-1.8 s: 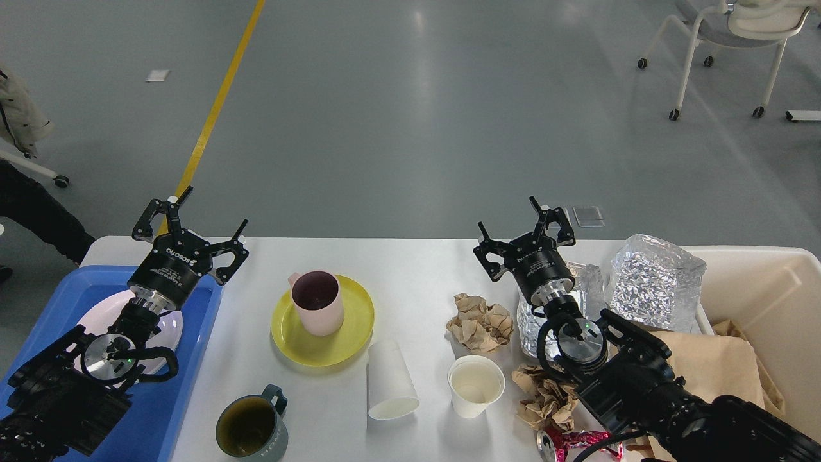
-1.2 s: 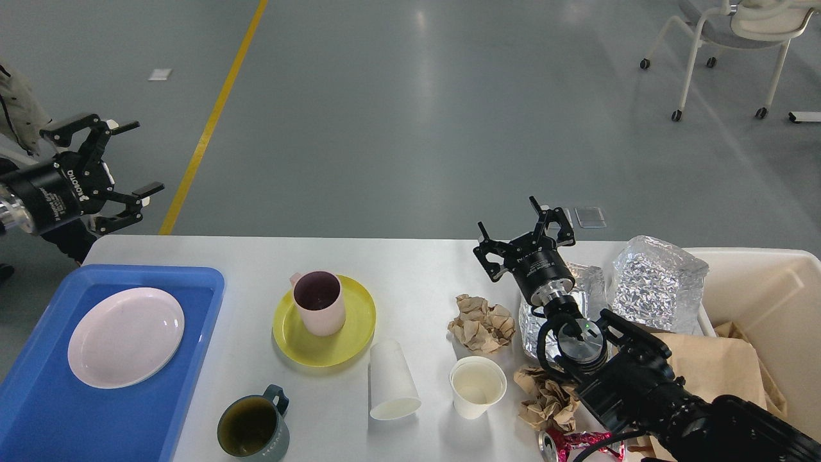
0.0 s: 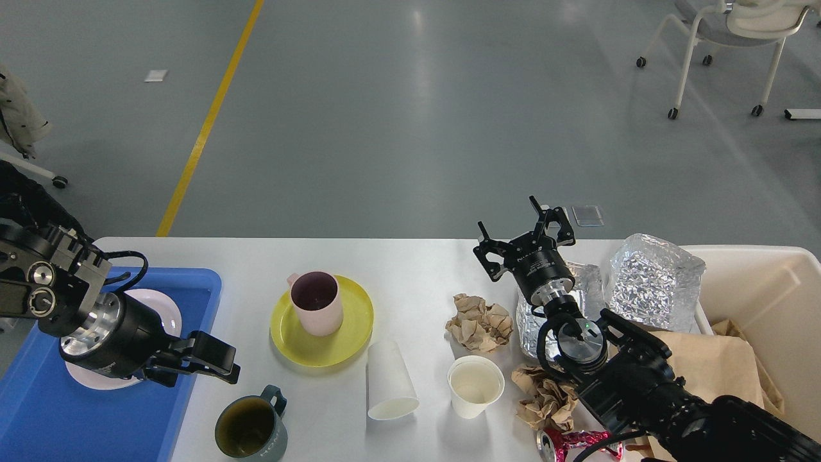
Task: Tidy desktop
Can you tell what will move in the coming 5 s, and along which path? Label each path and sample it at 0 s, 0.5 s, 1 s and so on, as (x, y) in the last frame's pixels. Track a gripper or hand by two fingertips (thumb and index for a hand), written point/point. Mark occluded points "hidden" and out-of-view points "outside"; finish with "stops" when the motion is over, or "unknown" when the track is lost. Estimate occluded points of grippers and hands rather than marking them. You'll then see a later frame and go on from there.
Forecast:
dark teal mug: (253, 429) (253, 429) (253, 430) (257, 434) (192, 417) (62, 396) (6, 434) (19, 433) (19, 432) (17, 437) (18, 440)
robot's left gripper: (236, 373)/(179, 376) (236, 411)/(181, 410) (240, 425)/(195, 424) (243, 432)/(215, 431) (227, 431)/(199, 430) (14, 373)/outside outside outside (18, 311)/outside (163, 151)/(115, 160) (272, 248)/(230, 253)

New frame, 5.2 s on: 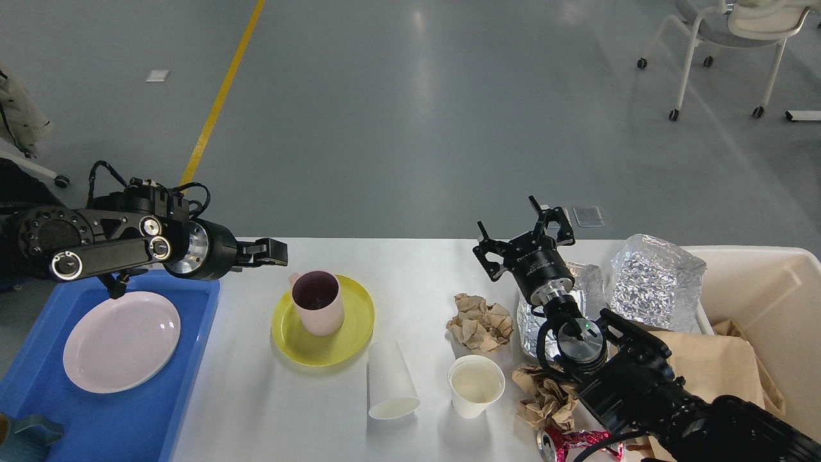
pink mug: (317, 303) (317, 303) (317, 303) (292, 295) (258, 284) (150, 316) (98, 404) (104, 434) stops
robot's left gripper: (283, 258)/(242, 263) (311, 275)/(271, 280) (322, 283)/(284, 289) (308, 301)/(290, 303) (298, 291)/(298, 291) (108, 314)/(108, 314) (69, 395)/(69, 395) (78, 420)/(78, 420) (102, 317)/(57, 324) (98, 120)/(49, 128) (147, 291)/(105, 305)

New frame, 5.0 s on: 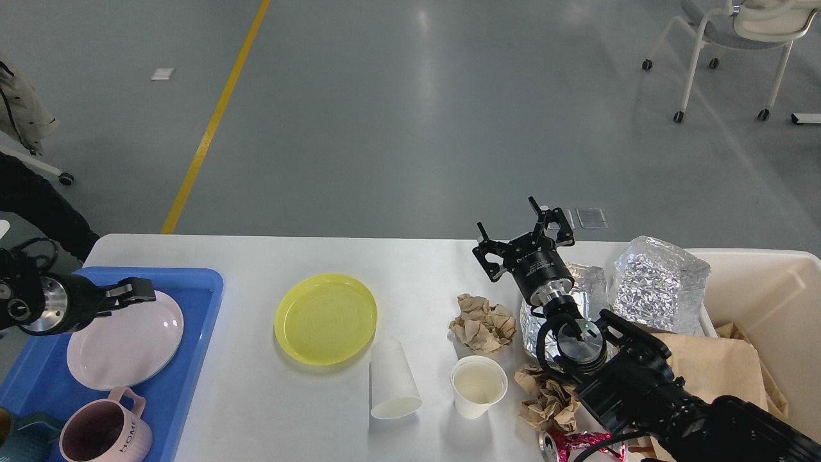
yellow plate: (323, 321) (323, 321) (323, 321) (321, 322) (318, 324) (315, 331) (144, 270) (71, 276) (97, 324) (105, 339) (106, 340)
robot's left gripper: (149, 292)/(107, 306) (230, 301)/(196, 319) (263, 313)/(232, 327) (270, 328)/(245, 339) (272, 333)/(254, 340) (262, 338)/(262, 338) (136, 276)/(136, 276) outside (35, 335)/(35, 335) (42, 334)/(33, 337) (12, 128)/outside

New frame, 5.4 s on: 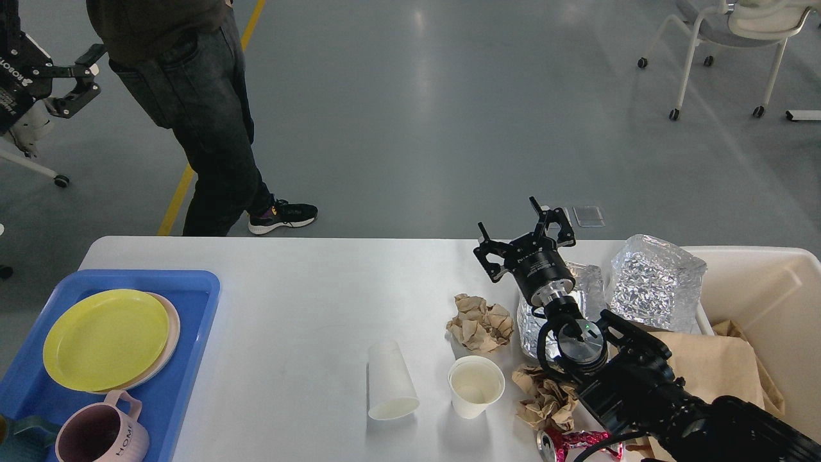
robot's left gripper: outside/(84, 42) (119, 39)/(172, 90) (154, 70)/(202, 116) (182, 179)/(228, 213) (180, 198)/(229, 230) stops
robot's right gripper: (531, 198)/(485, 221) (531, 198)/(485, 221) (531, 198)/(484, 221) (531, 198)/(484, 221) (531, 198)/(485, 221) (530, 198)/(484, 221) (531, 198)/(484, 220) (546, 43)/(491, 76) outside/(536, 24) (617, 50)/(557, 75) (532, 46)/(509, 105)

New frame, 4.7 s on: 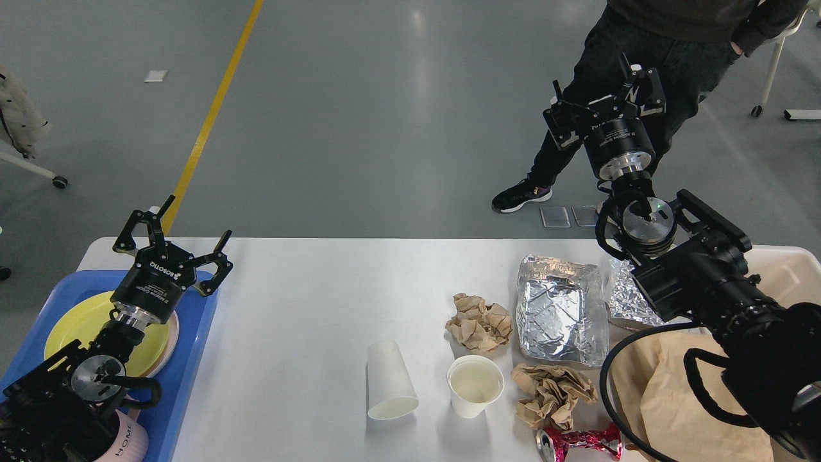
brown paper bag: (693, 399) (693, 399) (693, 399) (693, 399) (693, 399) (695, 399) (702, 399) (700, 382) (732, 259) (806, 184) hidden
human hand: outside outside outside outside outside (359, 19)/(357, 32) (309, 27)/(310, 38) outside outside outside outside
robot's right gripper: (620, 54)/(560, 79) (517, 109)/(541, 155) (622, 228)/(687, 221) (741, 335)/(814, 338) (777, 405)/outside (719, 387)/(780, 409) (727, 386)/(747, 393) (722, 386)/(722, 386) (764, 176)/(764, 176) outside outside

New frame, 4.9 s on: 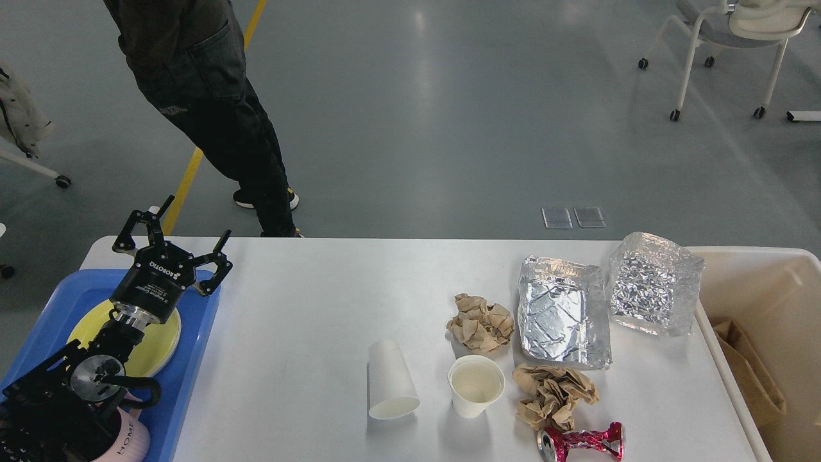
crinkled foil container: (657, 285) (657, 285) (657, 285) (657, 285) (657, 285) (657, 285) (657, 285) (657, 282) (673, 199) (742, 111) (818, 137)
human hand: outside outside outside outside (160, 35)/(154, 47) (212, 46)/(208, 54) (264, 47)/(262, 54) (275, 56)/(272, 65) (215, 77)/(211, 85) (133, 76)/(125, 86) (124, 59)/(113, 71)
robot's right gripper: outside outside (736, 268)/(789, 286) (687, 79)/(759, 87) (682, 244)/(737, 256) (667, 276)/(714, 299) (668, 298)/(710, 324) (685, 318)/(691, 321) (686, 263)/(686, 263) (812, 83)/(812, 83) outside

